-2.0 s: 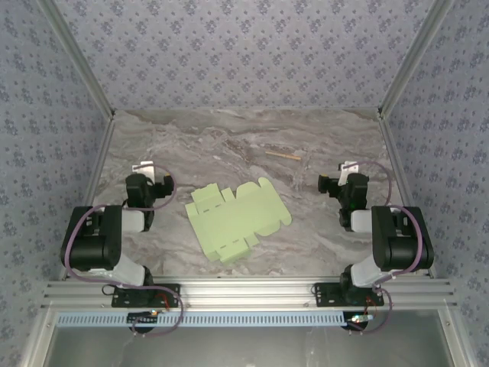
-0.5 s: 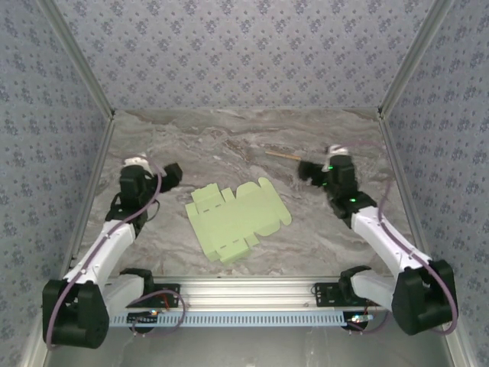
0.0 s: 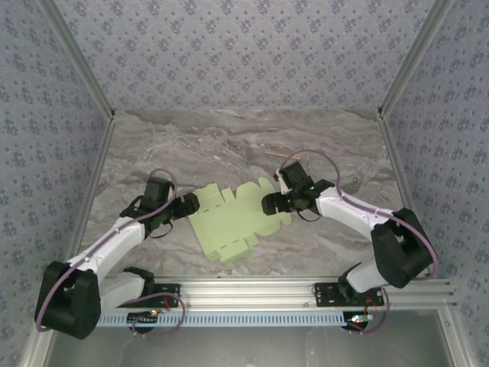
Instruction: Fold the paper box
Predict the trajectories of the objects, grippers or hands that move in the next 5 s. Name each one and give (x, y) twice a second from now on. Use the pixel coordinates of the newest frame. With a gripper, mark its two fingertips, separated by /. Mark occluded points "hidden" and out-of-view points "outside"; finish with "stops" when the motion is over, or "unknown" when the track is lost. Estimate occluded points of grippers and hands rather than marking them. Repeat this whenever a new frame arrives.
light green paper box blank: (237, 216) (237, 216) (238, 216) (239, 215) (239, 186) (239, 173) (241, 181) (241, 182) (250, 171) (249, 170) (246, 175)
robot's left gripper: (174, 210)/(195, 202) (188, 225)/(203, 219) (195, 224)/(204, 219) (199, 214)/(202, 213) (205, 173)/(205, 173) (219, 151)/(219, 151) (233, 157)/(233, 157) (235, 155)/(235, 155) (199, 139)/(214, 155) (206, 147)/(212, 155) (211, 156)/(211, 156)
robot's right gripper: (267, 206)/(288, 202) (260, 209)/(276, 205) (260, 208)/(274, 205) (262, 207)/(274, 205) (258, 165)/(272, 157) (254, 145)/(263, 121) (246, 161)/(248, 143) (253, 153)/(253, 152) (273, 144)/(273, 143) (274, 139)/(274, 138) (270, 150)/(277, 132)

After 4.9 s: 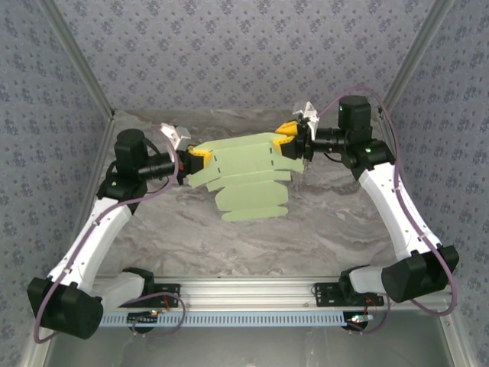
light green paper box blank: (247, 172) (241, 185) (241, 184) (240, 184) (242, 186) (244, 189) stops
robot's left gripper: (211, 154)/(211, 155) (215, 160)/(215, 160) (215, 159)/(215, 160) (215, 159)/(215, 159) (215, 159)/(215, 159) (204, 156)/(212, 168) (208, 163)/(218, 179) (207, 164)/(218, 179) (202, 155)/(216, 170) (195, 159)/(212, 171) (212, 169)/(219, 177)
robot's right gripper: (273, 143)/(276, 134) (257, 157)/(264, 132) (251, 162)/(252, 156) (252, 160)/(252, 157) (252, 159)/(252, 158) (259, 162)/(259, 161) (262, 167)/(263, 167) stops

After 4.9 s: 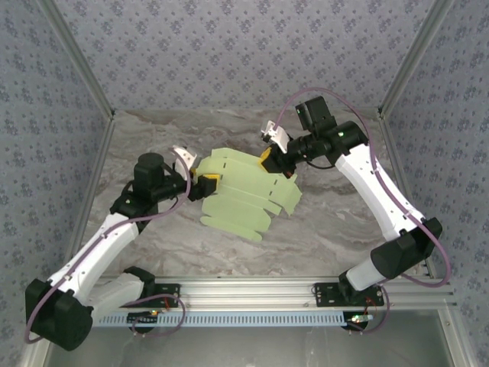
light green paper box blank: (244, 191) (244, 194) (243, 196) (242, 195) (243, 194) (245, 194) (253, 196) (257, 198) stops
robot's left gripper: (207, 167)/(219, 177) (216, 174)/(217, 175) (214, 173)/(215, 174) (215, 170)/(215, 170) (216, 169)/(216, 169) (212, 162)/(216, 165) (191, 163)/(205, 165) (245, 194)/(253, 196) (259, 193)/(262, 193) (259, 198)/(261, 199) (261, 199)/(263, 199)
robot's right gripper: (259, 165)/(259, 164) (262, 164)/(262, 163) (258, 163)/(258, 162) (256, 159)/(256, 158) (256, 159)/(257, 158) (258, 153)/(259, 152) (275, 168)/(275, 167) (279, 170)/(279, 170) (279, 172)/(280, 171) stops

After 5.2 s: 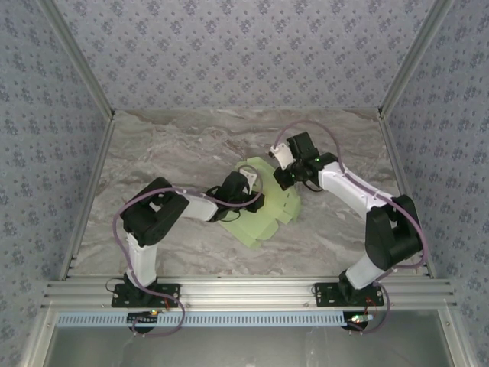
light green paper box blank: (259, 202) (256, 207) (256, 207) (255, 206) (251, 209) (254, 206) (255, 203) (254, 202) stops
robot's left gripper: (262, 199)/(264, 199) (258, 196)/(259, 196) (257, 196)/(258, 196) (250, 198)/(255, 198) (224, 191)/(232, 191) (220, 177)/(230, 176) (231, 169)/(241, 168) (240, 175)/(250, 174) (239, 172)/(249, 170) (238, 168)/(246, 167) (242, 166)/(247, 165)
robot's right gripper: (277, 177)/(277, 176) (265, 186)/(265, 185) (264, 187)/(265, 186) (273, 181)/(273, 180) (267, 177)/(267, 177) (266, 175)/(267, 175) stops

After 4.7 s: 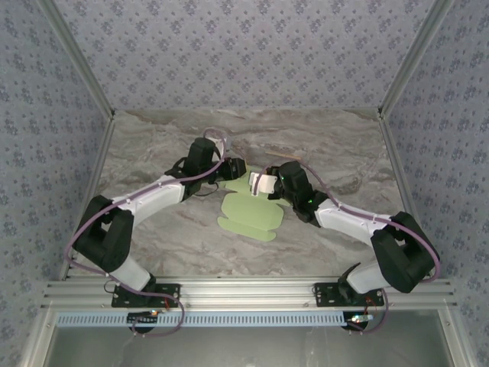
light green paper box blank: (254, 201) (255, 198) (257, 195) (258, 193) (257, 194) (257, 195) (257, 186) (255, 184) stops
robot's left gripper: (240, 167)/(246, 166) (243, 166)/(247, 165) (227, 172)/(239, 172) (230, 193)/(241, 197) (226, 178)/(239, 182) (228, 179)/(241, 183) (231, 178)/(244, 184) (226, 176)/(241, 184) (228, 174)/(236, 180) (230, 176)/(233, 179) (223, 173)/(233, 181)
robot's right gripper: (265, 172)/(265, 171) (266, 172)/(267, 171) (269, 171)/(269, 170) (272, 163)/(272, 162) (270, 170)/(271, 169) (271, 172)/(271, 171) (276, 156)/(276, 156) stops

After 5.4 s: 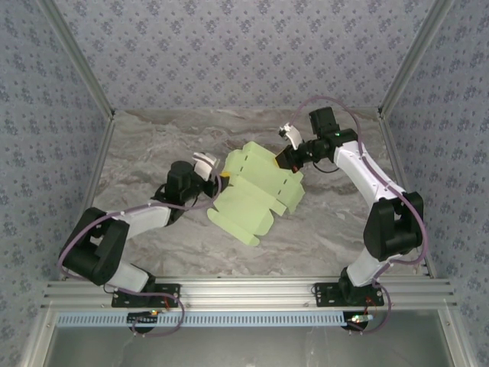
robot's left gripper: (216, 166)/(228, 174) (215, 156)/(223, 161) (207, 165)/(220, 171) (212, 184)/(227, 190) (225, 178)/(238, 183) (238, 182)/(246, 187) (243, 184)/(252, 190) (229, 179)/(240, 186) (202, 178)/(217, 181) (191, 181)/(208, 182) (191, 185)/(207, 186)
robot's right gripper: (274, 162)/(274, 161) (270, 166)/(270, 166) (272, 164)/(272, 164) (272, 164)/(273, 163) (271, 162)/(272, 162) (271, 162)/(272, 161) (270, 164)/(270, 164) (273, 162)/(273, 162) (265, 171)/(265, 170) (264, 182)/(264, 181) (263, 171)/(263, 171)

